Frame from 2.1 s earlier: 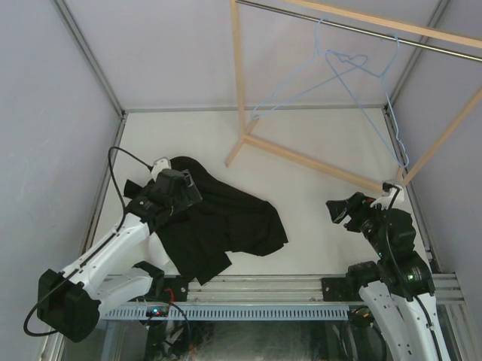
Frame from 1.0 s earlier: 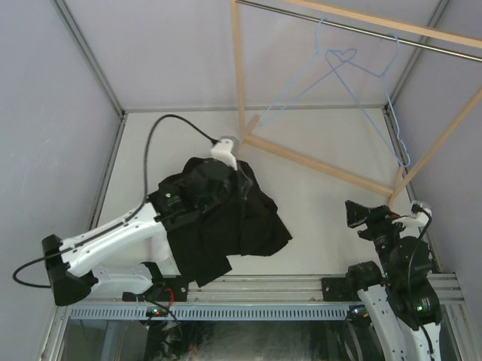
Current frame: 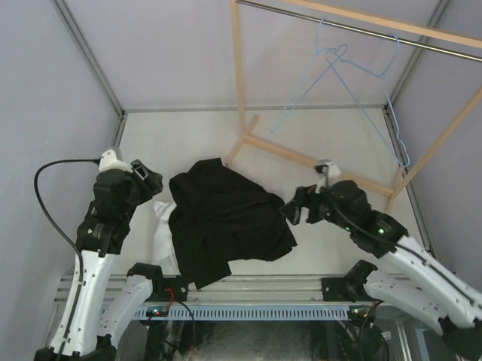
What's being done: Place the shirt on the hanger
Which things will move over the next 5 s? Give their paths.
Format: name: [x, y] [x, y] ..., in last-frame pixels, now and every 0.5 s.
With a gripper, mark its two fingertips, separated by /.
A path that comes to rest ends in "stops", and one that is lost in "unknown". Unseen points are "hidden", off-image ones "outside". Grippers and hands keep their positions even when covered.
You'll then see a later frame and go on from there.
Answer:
black shirt: [222, 222] [222, 222] [222, 222] [223, 221] [232, 217] [261, 215] [317, 218] [350, 204] [372, 194] [357, 200] [336, 219]
robot's left gripper: [146, 183]/[161, 176] [123, 202]/[142, 193] [103, 216]/[123, 204] [103, 216]/[123, 203] [105, 215]/[125, 202] [109, 212]/[129, 200] [111, 211]/[132, 199] [113, 210]/[134, 198] [115, 209]/[136, 198] [115, 208]/[136, 197] [120, 206]/[141, 196]
robot's right gripper: [280, 209]/[301, 203] [197, 194]/[217, 177] [178, 196]/[194, 180] [203, 183]/[203, 183] [252, 168]/[253, 167] [346, 161]/[347, 161] [407, 138]/[408, 139] [436, 115]/[437, 116] [458, 96]/[459, 96] [407, 114]/[408, 114] [356, 175]/[363, 183]

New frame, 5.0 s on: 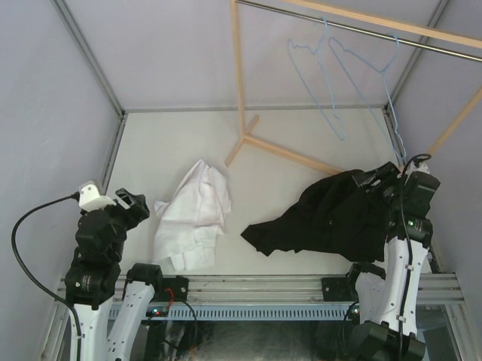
white shirt: [191, 218] [191, 218] [191, 218] [191, 218] [190, 218] [183, 211] [188, 216] [194, 225] stops
light blue wire hanger: [374, 93] [374, 103] [370, 96] [375, 100] [368, 97] stops
robot's left gripper: [121, 206]/[142, 195] [142, 203]/[164, 193] [151, 222]/[168, 209] [146, 215]/[163, 200] [158, 207]/[160, 206] [155, 165]/[155, 165] [165, 128]/[165, 128] [219, 197]/[230, 199] [178, 184]/[202, 184] [195, 183]/[218, 188] [199, 183]/[209, 186]
robot's right gripper: [356, 175]/[366, 186] [376, 166]/[400, 184] [352, 169]/[379, 176] [337, 185]/[360, 190] [327, 193]/[349, 194] [323, 198]/[345, 194] [320, 200]/[343, 195] [325, 199]/[349, 196] [318, 202]/[340, 203] [278, 231]/[300, 226] [276, 227]/[299, 221]

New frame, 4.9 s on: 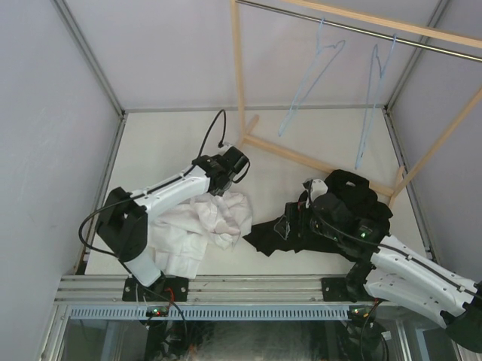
white shirt: [194, 227] [194, 227] [196, 228] [198, 229] [198, 229] [198, 228] [199, 221] [201, 210] [214, 185] [211, 139] [215, 146]
robot's left gripper: [198, 183]/[211, 188] [199, 185]/[199, 185] [184, 203]/[184, 203] [186, 210]/[186, 210] [185, 208]/[185, 208] [184, 209]/[184, 209] [196, 203]/[196, 203] [178, 172]/[178, 172] [155, 137]/[155, 137] [126, 82]/[126, 82] [132, 88]/[132, 88]
robot's right gripper: [276, 227]/[299, 222] [273, 225]/[296, 220] [257, 224]/[279, 222] [231, 244]/[246, 241] [225, 244]/[236, 242] [222, 245]/[224, 244] [239, 209]/[240, 209] [261, 181]/[262, 180] [256, 130]/[257, 130] [255, 59]/[257, 58] [254, 68]/[255, 67]

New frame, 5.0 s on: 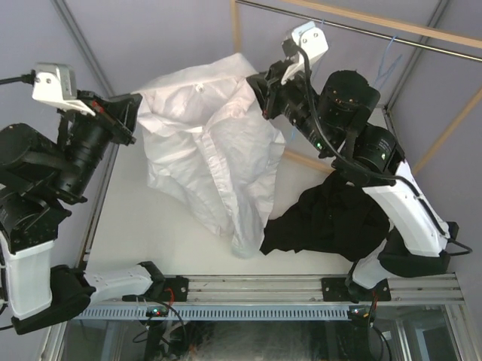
white shirt: [215, 147] [235, 201] [235, 210] [234, 210] [233, 210] [231, 205] [226, 194] [217, 171] [209, 149] [200, 151] [216, 198]
robot's left gripper: [134, 94]/[134, 94] [197, 197]/[197, 197] [206, 222]/[211, 222] [208, 226]/[218, 227] [204, 228]/[214, 229] [207, 228]/[207, 228] [182, 181]/[182, 181] [148, 132]/[148, 132] [122, 100]/[122, 100] [115, 98]/[115, 98] [184, 191]/[184, 191]
robot's right gripper: [253, 74]/[254, 73] [263, 183]/[264, 183] [258, 232]/[259, 232] [261, 219]/[261, 219] [264, 217]/[265, 217] [267, 215]/[267, 215] [260, 170]/[261, 170] [249, 113]/[251, 112] [238, 71]/[239, 70] [233, 83]/[235, 82] [258, 181]/[259, 180]

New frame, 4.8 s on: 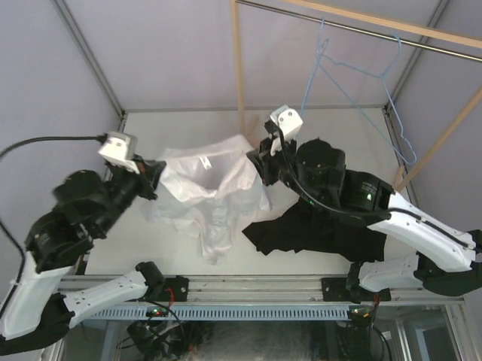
white shirt: [212, 192] [224, 211] [223, 210] [221, 209] stops
robot's left gripper: [164, 161]/[164, 161] [195, 217]/[195, 217] [206, 214]/[206, 214] [194, 208]/[194, 208] [193, 199]/[200, 198] [176, 204]/[194, 204] [168, 204]/[187, 203] [159, 197]/[181, 193] [146, 170]/[169, 164] [158, 165]/[171, 155] [168, 166]/[178, 153]
robot's right gripper: [251, 152]/[252, 151] [258, 214]/[259, 214] [260, 210]/[261, 210] [251, 201]/[253, 200] [241, 198]/[255, 194] [261, 219]/[279, 213] [286, 220]/[310, 217] [288, 188]/[314, 179] [285, 128]/[315, 130] [293, 117]/[323, 123] [299, 115]/[330, 120]

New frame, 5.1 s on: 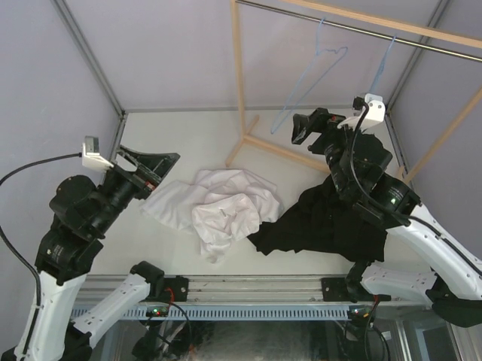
light blue wire hanger: [313, 77] [312, 77] [312, 76] [312, 71] [299, 68] [295, 67] [296, 69] [294, 56] [291, 28] [282, 29] [270, 39]
light blue wire hanger: [368, 99] [369, 99] [368, 98] [369, 98] [370, 98] [370, 98] [368, 102] [369, 101] [372, 95] [364, 93] [352, 93]
wooden clothes rack: [348, 102] [348, 102] [348, 102] [348, 102] [348, 102] [347, 102] [344, 104] [339, 105] [333, 105] stops
robot's left gripper: [165, 168]/[177, 154] [154, 191]/[176, 185] [141, 205]/[166, 200] [137, 210]/[163, 204] stops
robot's right gripper: [299, 114]/[329, 120] [292, 95]/[322, 102] [288, 75]/[308, 82] [296, 70]/[301, 72] [297, 65]/[298, 65] [303, 66]/[303, 66] [307, 73]/[308, 73] [301, 60]/[302, 60] [299, 52]/[300, 52] [298, 45]/[299, 45] [276, 68]/[277, 68]

